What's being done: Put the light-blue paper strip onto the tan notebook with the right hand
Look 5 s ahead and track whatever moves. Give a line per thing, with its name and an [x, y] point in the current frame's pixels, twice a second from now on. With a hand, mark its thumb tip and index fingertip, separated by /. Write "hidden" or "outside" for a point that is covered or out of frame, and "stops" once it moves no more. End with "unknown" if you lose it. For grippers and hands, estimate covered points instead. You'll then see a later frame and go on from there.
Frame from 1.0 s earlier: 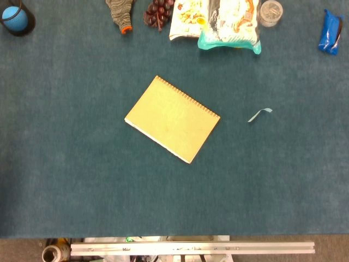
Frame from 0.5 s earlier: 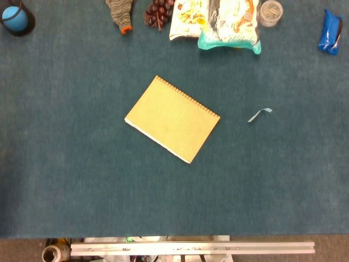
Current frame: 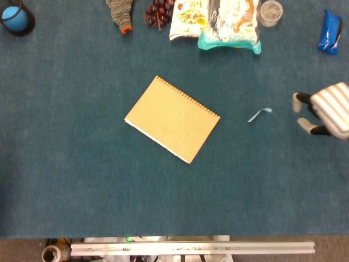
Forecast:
light-blue paper strip: [260, 113] [260, 113] [260, 113] [260, 113] [258, 114] [244, 115] [209, 123] [183, 126] [184, 126] [185, 126] [192, 133]
right robot hand: [299, 120]/[297, 111] [272, 123]/[268, 115] [263, 121]/[259, 113] [257, 120]/[253, 113] [253, 119]/[251, 115] [238, 118]/[239, 115] [201, 121]/[202, 118] [176, 124]/[178, 121] [178, 127]/[179, 124] [182, 131]/[180, 120] [187, 131]/[181, 112]

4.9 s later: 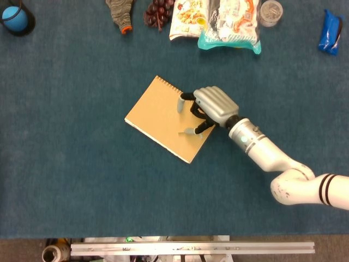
light-blue paper strip: [191, 134] [193, 132] [192, 130] [194, 129] [204, 130] [203, 130] [203, 130] [203, 130] [204, 130] [199, 131] [197, 131]
right robot hand: [185, 131]/[179, 112] [194, 131]/[188, 113] [196, 128]/[191, 110] [200, 129]/[194, 110] [204, 129]/[198, 110] [203, 129]/[198, 110] [205, 131]/[199, 113] [206, 131]/[200, 113] [206, 131]/[200, 113] [202, 132]/[197, 114] [201, 131]/[195, 112]

